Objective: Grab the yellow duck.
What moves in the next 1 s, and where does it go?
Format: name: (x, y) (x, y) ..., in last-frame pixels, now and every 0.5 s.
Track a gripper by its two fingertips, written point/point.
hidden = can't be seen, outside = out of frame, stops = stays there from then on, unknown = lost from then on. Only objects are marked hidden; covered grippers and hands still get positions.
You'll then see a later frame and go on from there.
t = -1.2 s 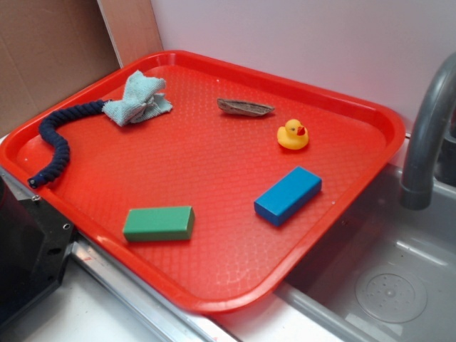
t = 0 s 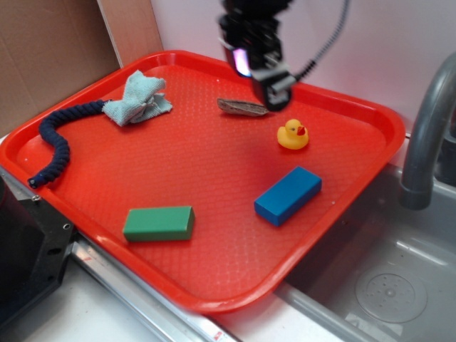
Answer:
yellow rubber duck: (293, 135) (294, 137) (287, 152)
blue block: (288, 196) (287, 197) (275, 210)
black robot gripper: (242, 76)/(275, 110) (279, 125)/(309, 164) (275, 148)/(301, 187)

